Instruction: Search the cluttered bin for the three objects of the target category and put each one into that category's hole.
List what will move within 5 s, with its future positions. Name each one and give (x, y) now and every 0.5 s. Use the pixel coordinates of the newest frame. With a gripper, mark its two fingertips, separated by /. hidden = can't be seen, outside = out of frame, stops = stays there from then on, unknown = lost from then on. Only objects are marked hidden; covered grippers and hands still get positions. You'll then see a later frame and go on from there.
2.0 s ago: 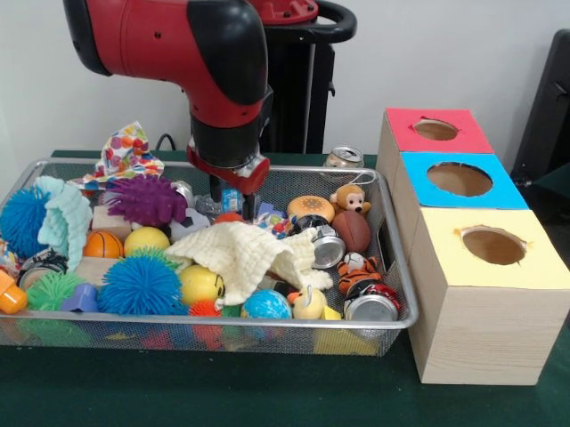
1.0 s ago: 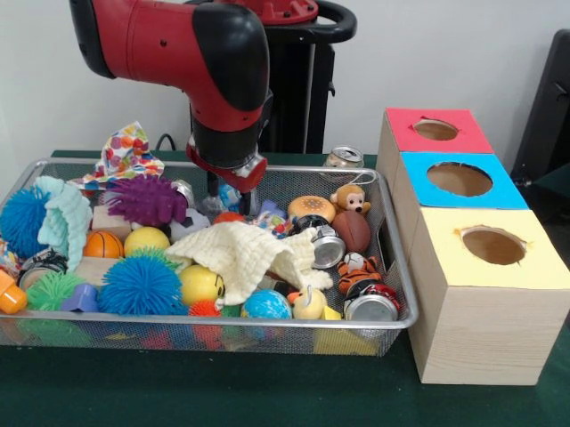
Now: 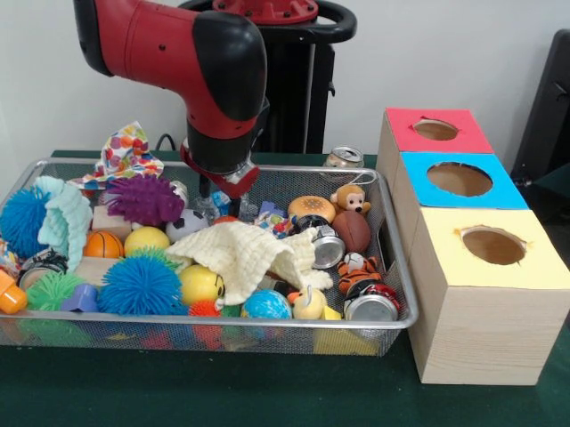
clear plastic bottle with blue label: (222, 206) (222, 207) (221, 209) (221, 210) (221, 211) (219, 208) (216, 200) (215, 177) (209, 166) (199, 163) (183, 153)
gripper: (225, 211)/(204, 195) (223, 213)/(203, 197) (209, 206)/(209, 206) (209, 207)/(209, 207) (209, 206)/(209, 206) (207, 202)/(207, 202) (201, 190)/(201, 190) (202, 164)/(202, 164) (193, 156)/(193, 156) (183, 154)/(183, 154) (166, 143)/(166, 143)

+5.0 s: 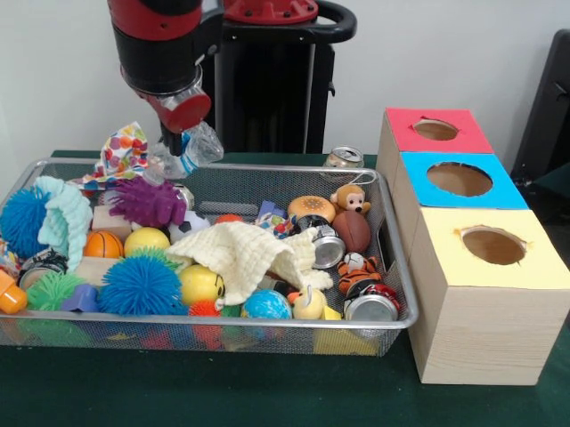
clear plastic bottle with blue label: (183, 153) (182, 150) (176, 155) (171, 151) (168, 135) (162, 123) (176, 135) (229, 158) (279, 167) (306, 151) (353, 135)
gripper: (165, 141)/(165, 141) (164, 140)/(164, 140) (156, 147)/(156, 147) (152, 138)/(152, 138) (144, 118)/(144, 118) (137, 114)/(137, 114) (167, 135)/(167, 135) (230, 154)/(230, 154) (262, 151)/(262, 151) (284, 133)/(284, 133) (351, 121)/(351, 121)

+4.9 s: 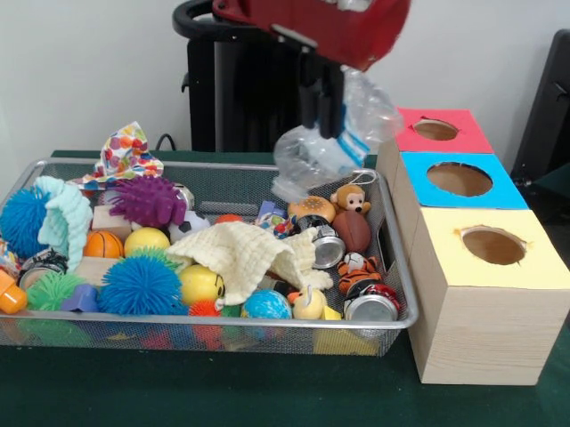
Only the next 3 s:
clear plastic bottle with blue label: (337, 135) (421, 133) (479, 136) (486, 156) (501, 155) (536, 139) (552, 135)
gripper: (310, 127)/(310, 127) (397, 120)/(397, 120) (458, 123)/(458, 123) (461, 146)/(461, 146) (468, 150)/(468, 150) (510, 124)/(510, 124) (530, 128)/(530, 128)

